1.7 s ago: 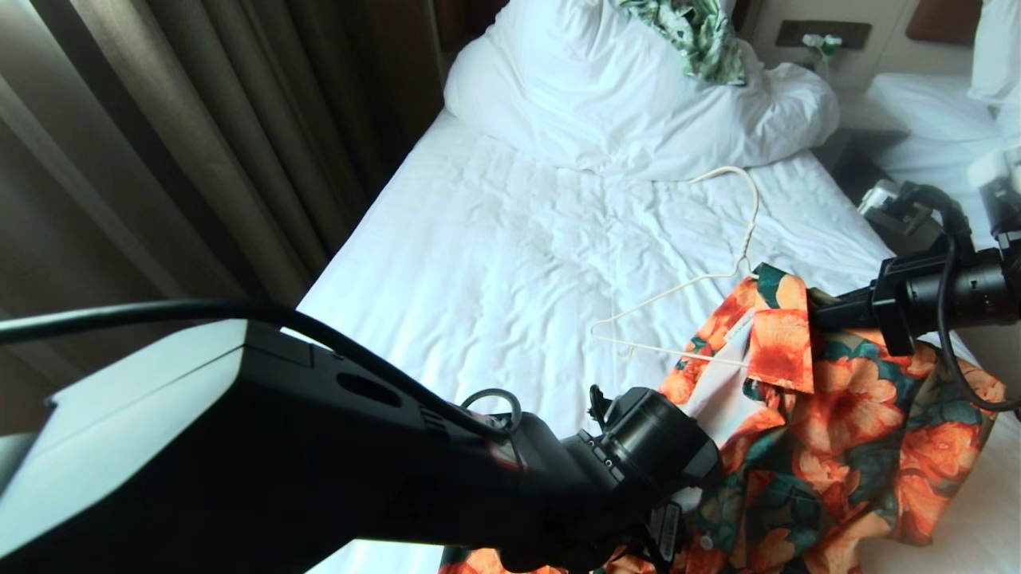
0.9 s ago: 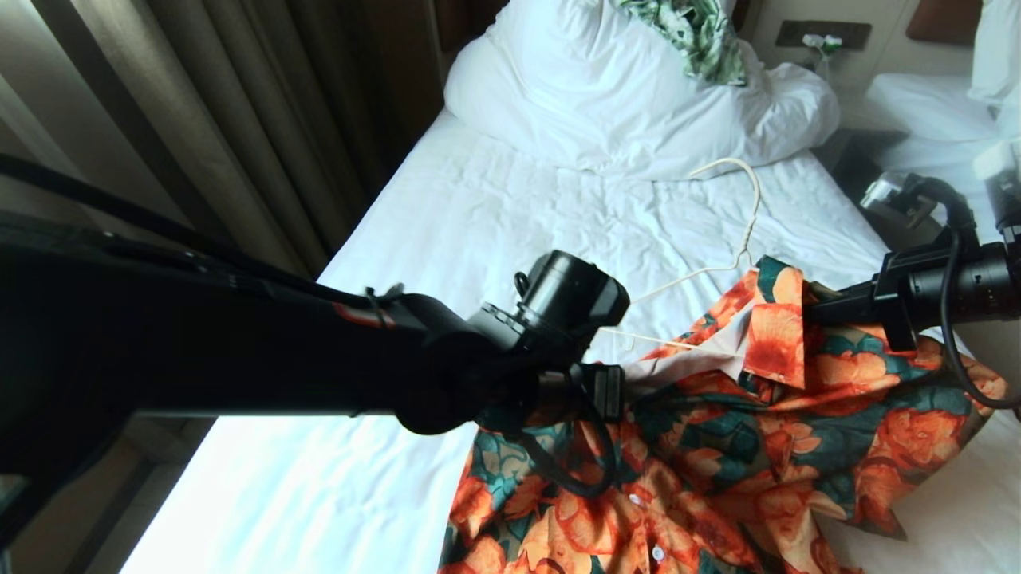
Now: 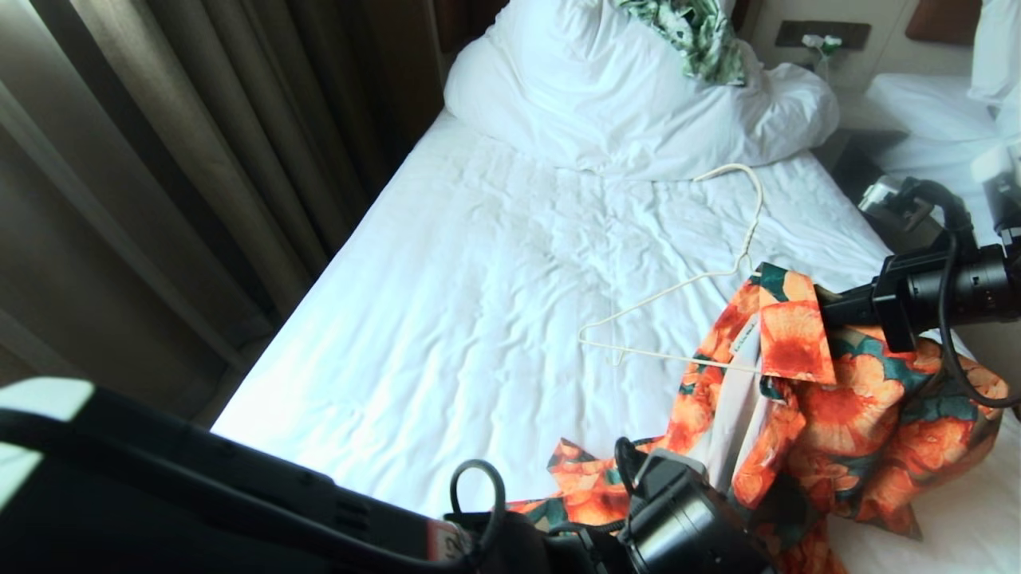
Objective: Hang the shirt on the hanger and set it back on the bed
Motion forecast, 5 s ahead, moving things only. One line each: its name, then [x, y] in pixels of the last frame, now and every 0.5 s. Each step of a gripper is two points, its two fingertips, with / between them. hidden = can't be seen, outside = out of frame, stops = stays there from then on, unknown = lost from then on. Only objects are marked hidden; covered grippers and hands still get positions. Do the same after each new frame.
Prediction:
orange floral shirt: [774, 446] [780, 473] [785, 489] [789, 501] [782, 498] [773, 494] [768, 492] [763, 486] [756, 474] [748, 461] [718, 436]
cream clothes hanger: [740, 303] [752, 353] [763, 379] [773, 397] [772, 395] [771, 392] [771, 390] [767, 377] [758, 352] [749, 326] [741, 290]
robot's left gripper: outside outside [653, 537]/outside [707, 519]/[709, 520] [658, 487]/[684, 500] [614, 470]/[677, 505] [599, 473]/[661, 509] [623, 482]/[625, 483] [630, 428]/[632, 429] [612, 367]/[614, 367] [551, 288]/[554, 289]
robot's right gripper: [791, 316]/[792, 314] [799, 363]/[800, 361] [818, 404]/[819, 401] [831, 435]/[832, 432] [826, 423]/[828, 420] [826, 420]/[828, 418] [826, 417]/[828, 415] [826, 414]/[828, 411] [815, 381]/[816, 379] [795, 350]/[796, 347] [793, 328]/[794, 326]

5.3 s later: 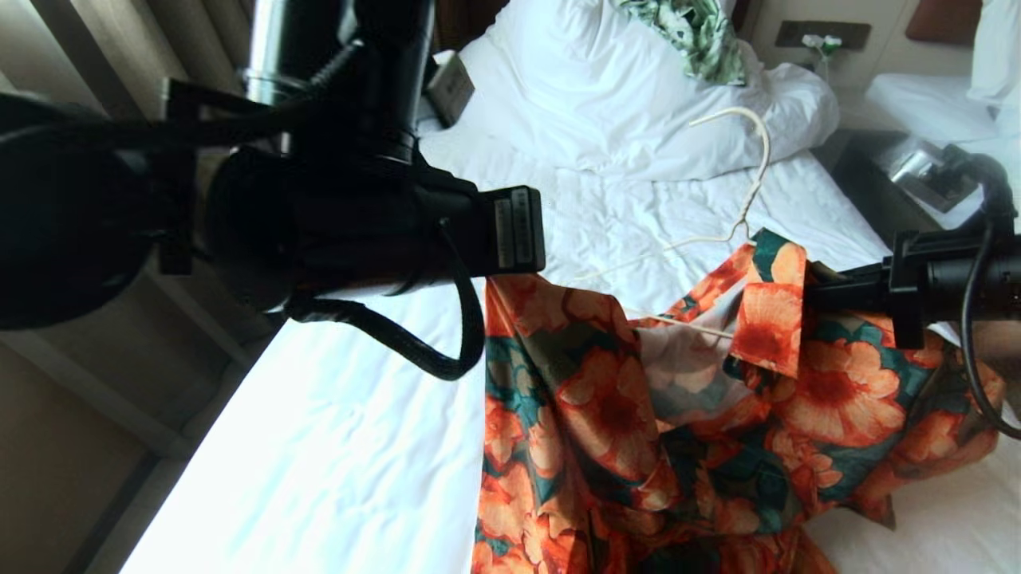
orange floral shirt: [702, 423] [681, 407] [718, 478] [733, 493] [738, 506] [728, 513] [717, 517] stops
cream clothes hanger: [737, 271] [718, 247] [718, 360] [728, 394] [739, 425] [751, 448] [762, 458] [765, 453] stops
robot's left gripper: [518, 240]/[521, 240] [505, 251]/[507, 251] [530, 421]/[533, 421] [564, 507]/[567, 507] [548, 508]/[605, 526] [570, 481]/[658, 511] [611, 494]/[652, 511] [631, 473]/[632, 474] [635, 476]/[636, 477] [619, 460]/[640, 470] [597, 454]/[655, 483]
robot's right gripper: [784, 294]/[785, 291] [760, 267]/[761, 264] [763, 381]/[764, 379] [780, 434]/[781, 431] [793, 476]/[794, 473] [810, 524]/[811, 521] [813, 529]/[814, 525] [815, 517]/[817, 514] [816, 510]/[817, 507] [815, 505]/[816, 502] [816, 502]/[818, 499]

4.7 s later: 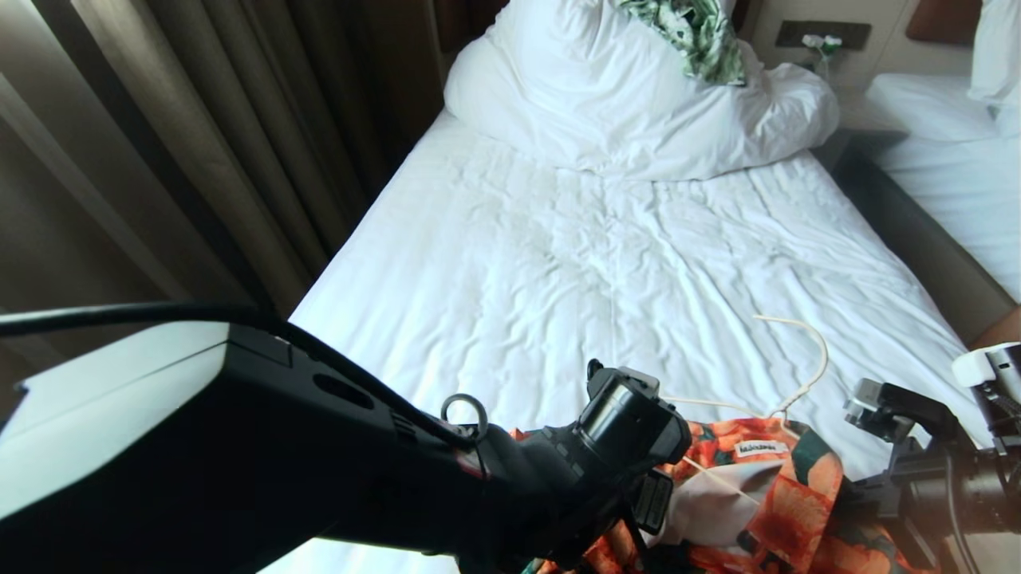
orange floral shirt: [715, 513] [715, 511] [715, 510] [718, 503] [719, 485] [718, 470] [721, 468] [730, 471] stops
cream clothes hanger: [766, 446] [767, 444] [767, 443] [766, 427] [762, 392] [752, 367] [752, 363] [764, 371] [759, 368] [749, 364] [746, 374]
robot's left gripper: [612, 456]/[650, 475] [592, 458]/[656, 490] [602, 473]/[638, 491] [613, 454]/[617, 455] [580, 432]/[583, 433] [532, 401]/[535, 402] [512, 397]/[516, 398] [518, 408]/[522, 409] [530, 420]/[534, 421] [549, 449]/[553, 451] [530, 451]/[534, 452]
robot's right gripper: [814, 505]/[816, 501] [818, 501]/[819, 498] [819, 499]/[821, 496] [817, 484]/[818, 481] [812, 445]/[813, 441] [809, 399]/[809, 395] [823, 399]/[824, 395] [838, 412]/[838, 407] [815, 417]/[814, 412] [805, 393]/[804, 389] [809, 418]/[808, 414]

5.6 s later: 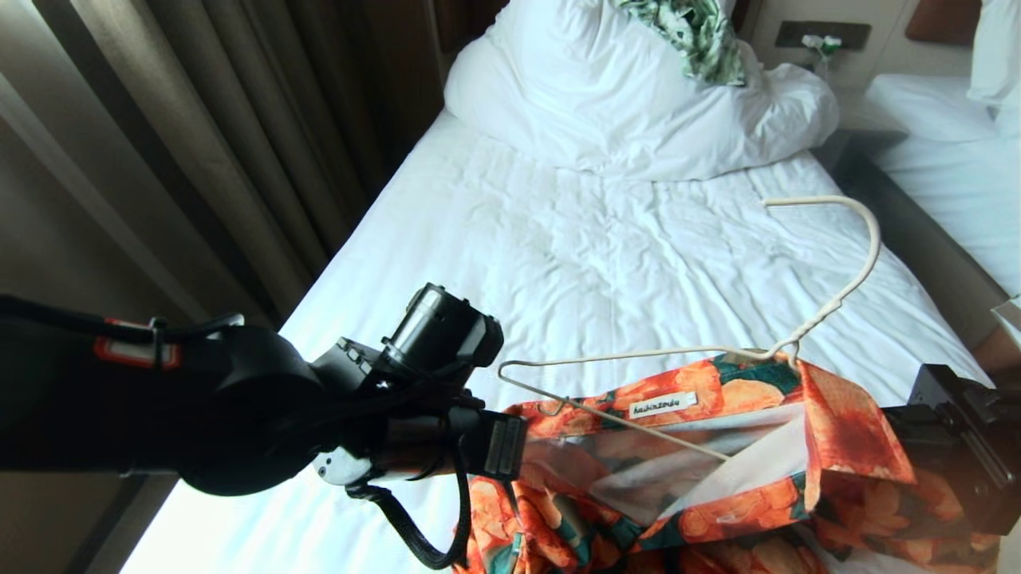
orange floral shirt: [731, 485] [725, 483] [718, 475] [699, 466] [680, 456] [667, 450] [663, 449] [656, 446] [657, 445] [664, 447] [673, 449]
cream clothes hanger: [743, 386] [737, 389] [737, 386] [727, 377] [717, 369] [704, 364] [685, 358] [672, 348] stops
robot's left gripper: [498, 438]/[502, 439] [473, 418]/[477, 419] [462, 386]/[466, 387] [456, 355]/[460, 356] [490, 331]/[495, 332] [541, 335]/[546, 337] [605, 329]/[610, 330] [686, 366]/[692, 369] [755, 392]/[762, 395] [777, 413]/[784, 416] [757, 397]/[856, 439]
robot's right gripper: [815, 427]/[814, 422] [816, 428]/[814, 423] [814, 426]/[812, 422] [810, 429]/[809, 424] [781, 428]/[779, 423] [768, 416]/[766, 411] [749, 395]/[748, 390] [730, 390]/[729, 386] stops

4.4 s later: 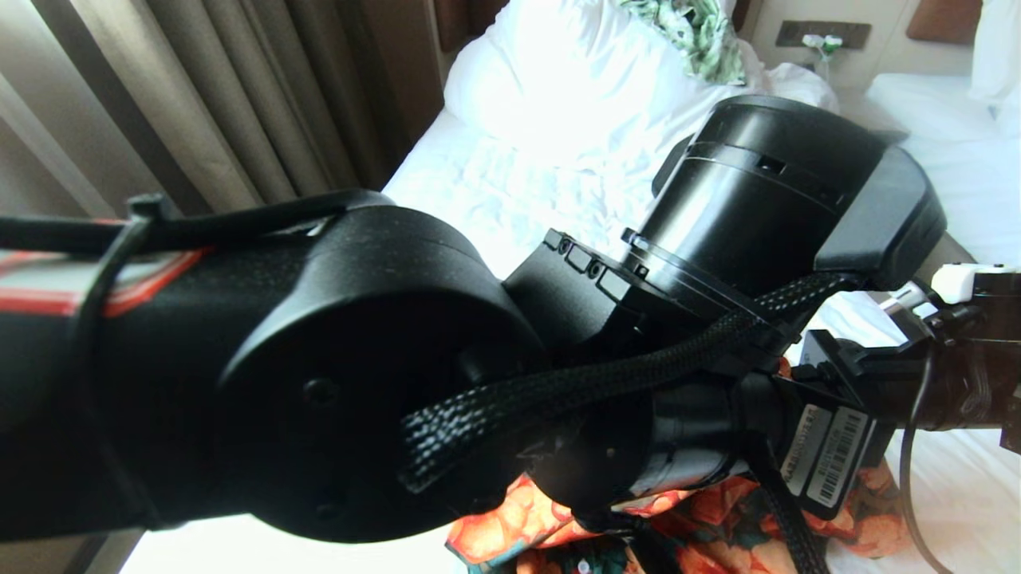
orange floral shirt: [662, 446] [671, 448] [678, 450] [671, 444] [641, 415] [595, 405] [558, 399] stops
cream clothes hanger: [670, 346] [675, 345] [678, 345] [679, 335] [673, 271] [612, 253] [555, 243] [521, 255] [516, 255] [518, 249] [526, 238]
robot's left gripper: [773, 410]/[780, 413] [760, 393]/[842, 427] [711, 491]/outside [547, 429]/[599, 453] [440, 368]/[441, 369] [429, 262]/[431, 262] [401, 206]/[403, 206] [437, 214]/[445, 214] [434, 203]/[517, 209] [479, 167]/[601, 189] [488, 168]/[621, 192]
robot's right gripper: [722, 394]/[721, 390] [725, 391]/[724, 387] [727, 390]/[726, 386] [727, 393]/[725, 389] [719, 338]/[718, 335] [658, 307]/[657, 304] [599, 321]/[599, 318] [569, 334]/[569, 330] [562, 330]/[563, 327] [565, 325]/[566, 321] [569, 320]/[570, 317]

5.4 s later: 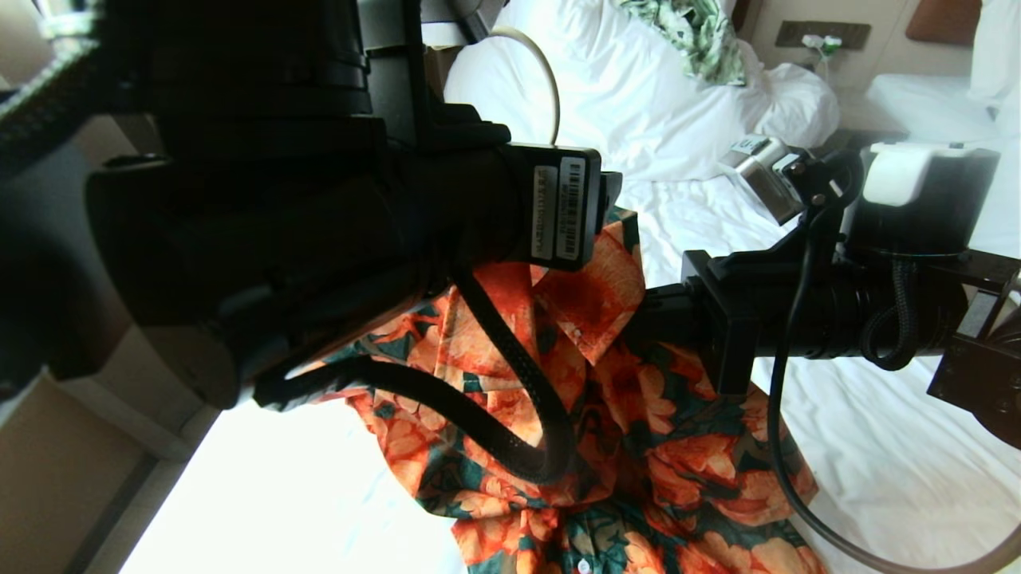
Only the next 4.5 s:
orange floral shirt: [555, 399] [559, 390] [569, 388] [566, 384] [575, 385] [590, 375] [589, 368] [572, 350] [548, 321] [523, 293]
cream clothes hanger: [533, 230] [528, 220] [535, 217] [536, 215] [531, 220] [544, 214] [547, 210] [526, 189] [494, 154] [461, 119]
robot's left gripper: [506, 168]/[612, 185] [547, 152]/[560, 154] [558, 150]/[570, 151] [556, 148]/[568, 150] [532, 148]/[544, 149] [499, 133]/[509, 134] [496, 134]/[506, 136] [490, 95]/[500, 96] [417, 4]/[426, 3] outside
robot's right gripper: [572, 317]/[572, 313] [577, 303]/[578, 300] [591, 301]/[593, 298] [591, 301]/[601, 275] [632, 308]/[647, 265] [743, 281]/[745, 238] [822, 253]/[781, 215] [945, 149]/[900, 157] [908, 234]/[908, 234] [887, 347]/[887, 347]

